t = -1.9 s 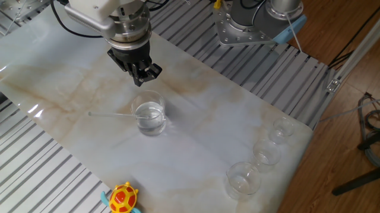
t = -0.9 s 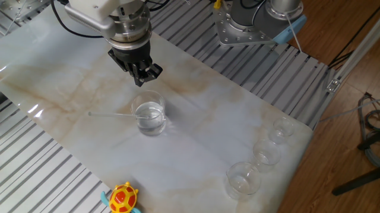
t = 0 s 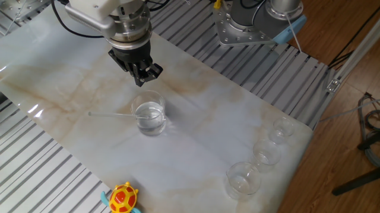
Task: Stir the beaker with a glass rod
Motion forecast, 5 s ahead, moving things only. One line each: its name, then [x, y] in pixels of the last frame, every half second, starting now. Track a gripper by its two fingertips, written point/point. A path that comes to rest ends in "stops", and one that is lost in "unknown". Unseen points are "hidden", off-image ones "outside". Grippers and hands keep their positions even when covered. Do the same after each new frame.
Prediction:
gripper: [142, 82]/[138, 81] [142, 83]/[139, 81] [143, 83]/[138, 80] [149, 84]/[138, 78] [151, 81]/[140, 75] [153, 82]/[141, 75] [151, 81]/[138, 74] [153, 86]/[137, 79] [152, 86]/[134, 78] [155, 80]/[135, 72] [152, 82]/[132, 74]

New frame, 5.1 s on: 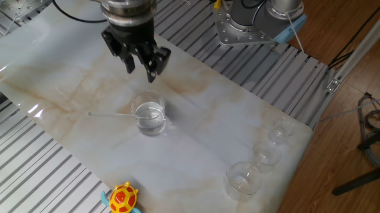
gripper: [151, 77]/[131, 68] [145, 68]/[125, 60] [140, 73]/[119, 65] [139, 84]/[119, 75] [129, 88]/[109, 79] [121, 101]/[101, 91] [121, 91]/[101, 81] [123, 88]/[103, 79] [120, 90]/[101, 80] [115, 98]/[95, 88] [113, 102]/[92, 93]

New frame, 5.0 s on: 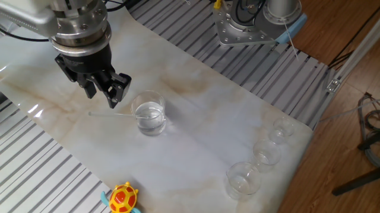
gripper: [113, 102]/[92, 93] [113, 103]/[93, 95] [110, 109]/[89, 101] [109, 105]/[86, 99] [109, 108]/[86, 102] [108, 110]/[85, 103] [107, 111]/[84, 105] [107, 110]/[83, 103] [109, 109]/[84, 102] [107, 111]/[83, 102] [107, 116]/[83, 107]

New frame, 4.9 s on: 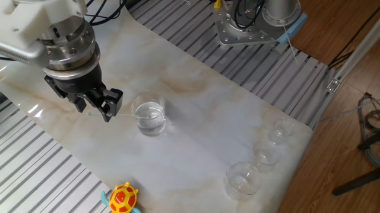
gripper: [107, 116]/[83, 107] [107, 119]/[83, 110] [108, 123]/[83, 114] [108, 123]/[84, 114] [111, 123]/[88, 115] [114, 122]/[91, 114] [112, 123]/[90, 115] [113, 121]/[91, 112] [115, 120]/[93, 112] [112, 123]/[89, 115] [108, 123]/[85, 114]

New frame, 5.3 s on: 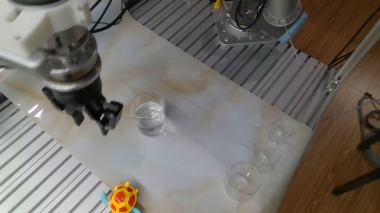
gripper: [105, 128]/[81, 119] [101, 139]/[76, 130] [100, 138]/[75, 129] [101, 137]/[76, 128] [107, 128]/[82, 120] [115, 123]/[92, 115] [117, 120]/[94, 112] [108, 127]/[84, 119] [104, 130]/[80, 121] [103, 137]/[79, 128] [114, 127]/[90, 118]

